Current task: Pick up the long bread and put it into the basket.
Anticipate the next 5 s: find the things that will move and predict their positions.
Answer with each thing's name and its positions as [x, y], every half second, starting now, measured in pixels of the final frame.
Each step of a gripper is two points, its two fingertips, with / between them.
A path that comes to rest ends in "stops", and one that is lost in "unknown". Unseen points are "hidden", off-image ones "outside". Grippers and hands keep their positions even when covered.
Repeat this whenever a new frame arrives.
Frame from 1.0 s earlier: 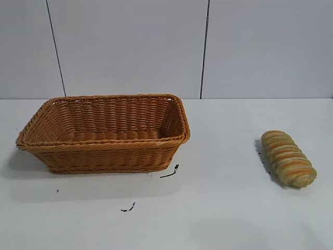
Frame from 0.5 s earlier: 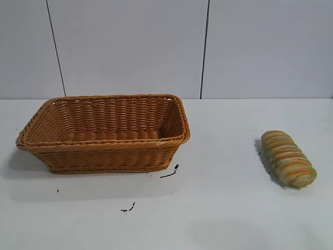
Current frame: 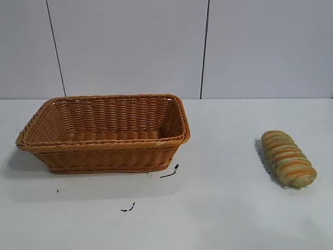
long striped bread: [288, 159] [288, 159] [288, 159] [288, 159] [288, 159] [291, 147] [291, 100] [242, 50] [147, 51] [113, 105] [102, 128]
black robot gripper: outside outside [302, 112]/[332, 112] [274, 132]/[324, 132] [259, 154]/[302, 151] [269, 149]/[301, 145] [276, 101]/[299, 97] [229, 53]/[249, 48] [139, 59]/[151, 51] [109, 115]/[115, 107] [96, 136]/[105, 126]

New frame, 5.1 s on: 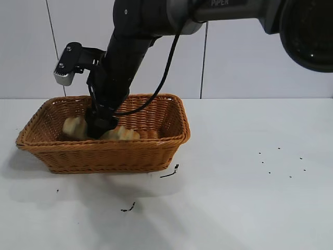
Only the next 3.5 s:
long striped bread: [101, 132] [98, 140] stops
black robot gripper: [94, 139]/[104, 129] [96, 117]/[106, 108] [148, 100]/[169, 94] [200, 83]/[231, 80] [251, 66]/[294, 66] outside outside outside

